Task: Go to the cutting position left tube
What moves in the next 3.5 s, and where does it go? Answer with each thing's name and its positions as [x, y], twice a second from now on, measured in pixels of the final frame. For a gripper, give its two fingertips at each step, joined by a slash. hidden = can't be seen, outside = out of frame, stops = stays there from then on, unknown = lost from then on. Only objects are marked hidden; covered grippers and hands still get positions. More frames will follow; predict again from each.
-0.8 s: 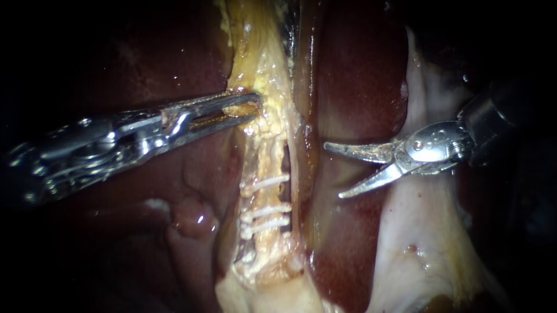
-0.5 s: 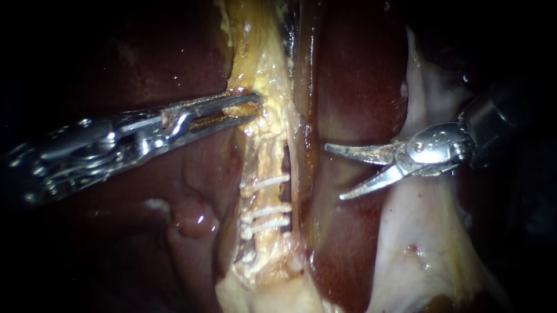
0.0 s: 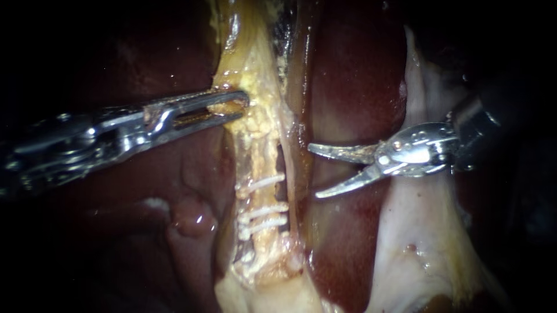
yellowish gallbladder neck with clipped duct: [256, 143] [243, 141] [239, 141] [236, 142] stops
left gripper: [248, 96]/[245, 113] [225, 90]/[222, 108] [220, 91]/[216, 110] [215, 93]/[211, 112] [214, 92]/[210, 112] [215, 90]/[210, 111] [216, 86]/[212, 107] [218, 83]/[213, 103]
right gripper: [309, 147]/[316, 195] [277, 181]/[286, 223] [267, 184]/[276, 223] [257, 188]/[264, 225] [244, 196]/[245, 232] [227, 201]/[229, 235] [204, 204]/[215, 233] [185, 206]/[205, 232]

